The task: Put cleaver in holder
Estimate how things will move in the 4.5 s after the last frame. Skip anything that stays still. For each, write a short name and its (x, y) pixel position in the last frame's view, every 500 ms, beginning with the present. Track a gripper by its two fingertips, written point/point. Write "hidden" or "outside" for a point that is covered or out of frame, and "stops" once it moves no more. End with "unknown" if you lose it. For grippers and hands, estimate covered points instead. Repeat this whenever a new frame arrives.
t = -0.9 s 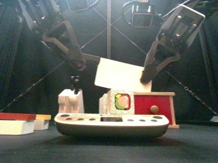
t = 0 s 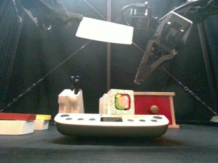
toy cleaver with black handle: (99, 29) (73, 39) (57, 48) (51, 54) (52, 65) (56, 71) (59, 76) (60, 81) (62, 85) (64, 89)
left gripper: (48, 28)/(67, 22) (44, 29)/(54, 25) (42, 32)/(46, 30) (43, 37)/(46, 36) (47, 49)/(50, 48) (51, 57)/(55, 56) (54, 62)/(58, 62) (54, 67)/(58, 66) (53, 70)/(60, 68) (52, 73)/(62, 70)
right gripper: (138, 84)/(135, 81) (138, 79)/(136, 76) (145, 73)/(143, 71) (138, 70)/(136, 64) (136, 72)/(133, 66) (136, 73)/(133, 67) (136, 74)/(133, 67) stops

